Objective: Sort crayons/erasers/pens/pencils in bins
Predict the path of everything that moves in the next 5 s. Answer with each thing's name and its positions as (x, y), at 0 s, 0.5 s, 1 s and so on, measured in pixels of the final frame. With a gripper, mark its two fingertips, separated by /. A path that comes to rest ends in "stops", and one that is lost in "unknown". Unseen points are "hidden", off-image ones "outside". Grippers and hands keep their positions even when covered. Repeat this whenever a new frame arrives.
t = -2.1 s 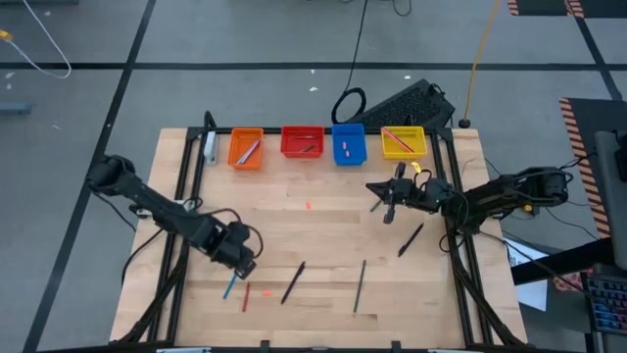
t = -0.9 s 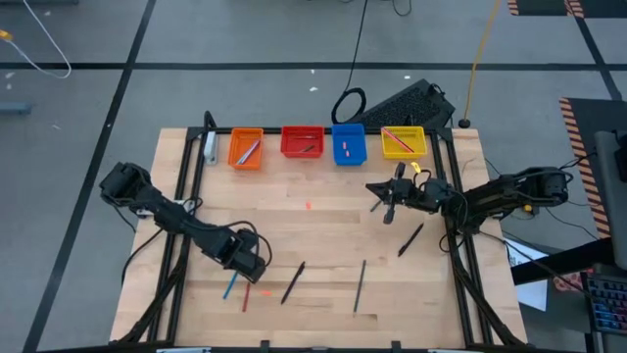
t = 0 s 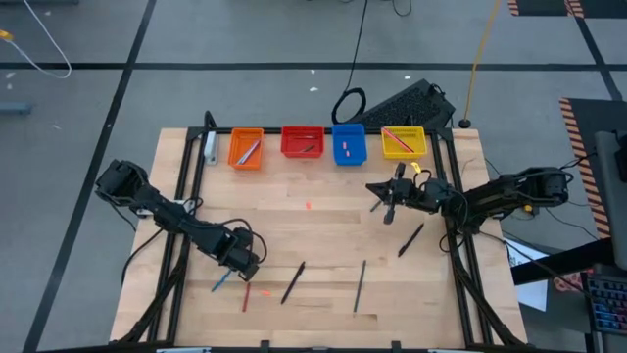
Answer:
blue pencil: (229, 273) (239, 273) (256, 286) (256, 286) (255, 286) (255, 285) (251, 280) (246, 276) stops
red crayon: (246, 297) (246, 297) (247, 298) hidden hidden hidden hidden (234, 290) stops
robot's left gripper: (238, 263)/(239, 264) (246, 259)/(246, 259) (252, 260)/(252, 261) (245, 280)/(249, 287) (252, 286)/(256, 293) (247, 285)/(251, 291) (237, 275)/(242, 281) (251, 263)/(256, 272) (250, 264)/(254, 273) (249, 267)/(252, 276) (250, 272)/(252, 279)

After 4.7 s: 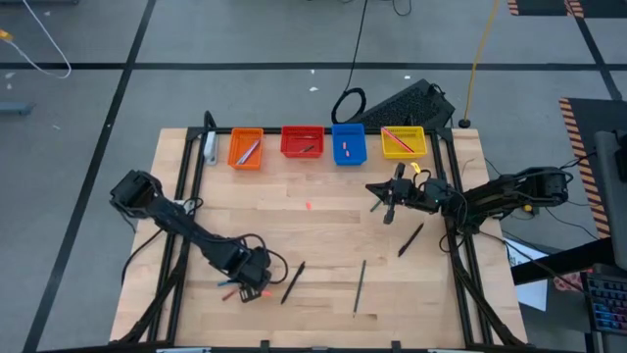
blue pencil: (243, 279) (243, 278) (241, 277) (238, 273) (237, 268) stops
robot's left gripper: (250, 269)/(252, 278) (250, 273)/(251, 278) (247, 276)/(248, 277) (245, 262)/(245, 262) (242, 255)/(246, 263) (243, 259)/(245, 262) (245, 260)/(245, 261) (250, 259)/(250, 260) (255, 247)/(259, 254) stops

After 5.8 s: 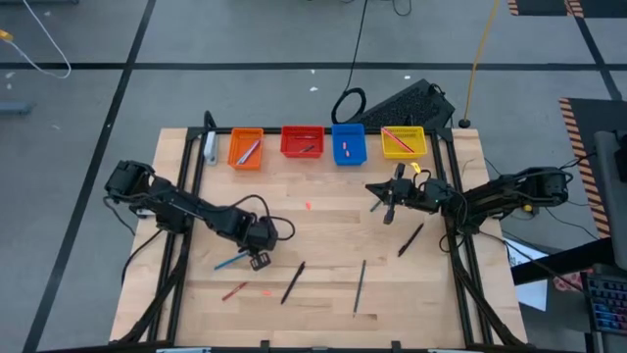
blue pencil: (238, 257) (245, 253) (253, 249) (259, 246) (259, 246) (259, 246) (260, 245) (263, 241) (265, 238) (270, 236) (274, 234)
robot's left gripper: (260, 246)/(261, 247) (262, 243)/(262, 244) (273, 239)/(273, 240) (303, 219)/(303, 220) (252, 248)/(252, 249) (230, 257)/(230, 257) (236, 251)/(241, 258) (235, 251)/(236, 253) (243, 248)/(243, 248) (249, 243)/(250, 244) (252, 241)/(252, 242)
robot's right gripper: (366, 185)/(366, 185) (366, 185)/(366, 185) (366, 185)/(366, 185) (366, 185)/(366, 185) (365, 186)/(365, 186) (366, 185)/(366, 185) (366, 185)/(366, 185) (364, 185)/(364, 185) (344, 196)/(344, 196) (323, 215)/(324, 210) (308, 227)/(308, 215)

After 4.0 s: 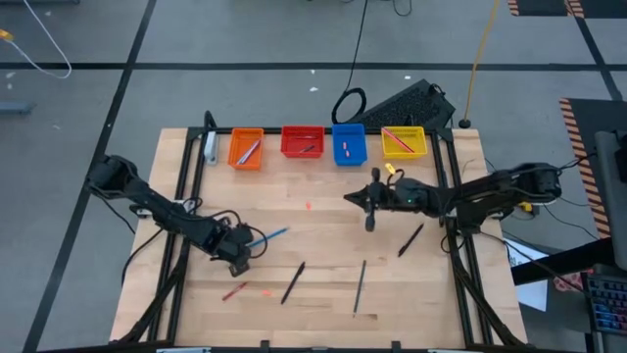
blue pencil: (265, 238) (270, 236) (274, 234) (275, 234) (278, 233) (281, 232) (282, 232) (283, 232) (311, 198) (368, 151) (396, 136)
robot's left gripper: (243, 248)/(243, 248) (249, 243)/(250, 244) (252, 241)/(252, 242) (253, 240)/(253, 241) (257, 239)/(257, 240) (261, 237)/(261, 238) (261, 237)/(262, 238) (254, 234)/(256, 243) (258, 225)/(259, 232) (258, 229)/(258, 232) (258, 231)/(258, 233)
robot's right gripper: (344, 196)/(344, 196) (323, 215)/(324, 210) (308, 227)/(308, 215) (298, 234)/(296, 220) (300, 234)/(298, 221) (299, 233)/(298, 225) (299, 230)/(299, 228) (299, 230)/(298, 228) (316, 204)/(316, 202) (384, 143)/(384, 141) (410, 139)/(411, 137)

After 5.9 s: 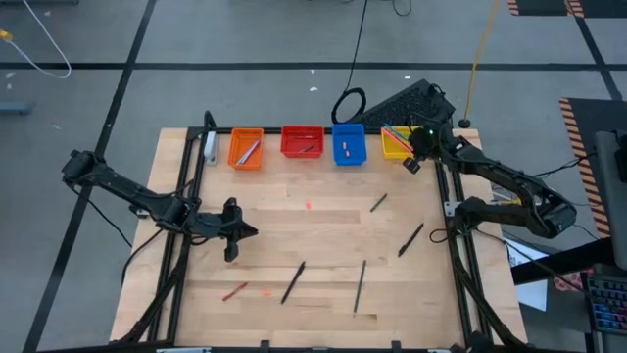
black pen: (410, 240) (410, 240) (410, 240) (410, 240) hidden hidden hidden hidden hidden (333, 221) (327, 219)
robot's left gripper: (258, 232)/(258, 234) (258, 232)/(258, 233) (261, 228)/(261, 229) (266, 219)/(266, 221) (267, 219)/(268, 221) (268, 219)/(268, 221) (269, 219)/(269, 220) (272, 222)/(272, 223) (285, 220)/(285, 222) (297, 209)/(296, 220) (320, 205)/(320, 218)
robot's right gripper: (411, 143)/(413, 141) (410, 142)/(412, 139) (385, 159)/(385, 159) (369, 207)/(369, 207) (391, 240)/(391, 236) (410, 249)/(409, 240) (409, 247)/(408, 242) (398, 245)/(399, 243) (356, 239)/(356, 237) (331, 218)/(330, 216) (328, 217)/(327, 215)

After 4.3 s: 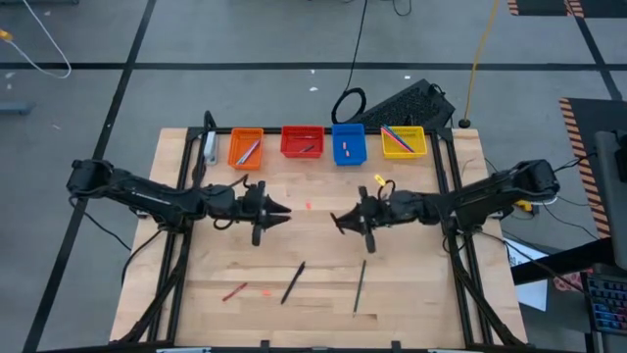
black pen: (337, 224) (327, 218) (327, 221) (329, 223) (322, 215) (284, 171) (239, 107) (242, 105) (245, 104) (247, 105) (246, 113)
robot's left gripper: (291, 211)/(291, 218) (311, 206)/(310, 220) (327, 205)/(327, 219) (334, 218)/(333, 225) (333, 215)/(332, 218) (288, 170)/(288, 172) (251, 128)/(253, 130) (254, 132)/(256, 133) (257, 135)/(261, 138) (255, 133)/(261, 138) (274, 152)/(275, 154)

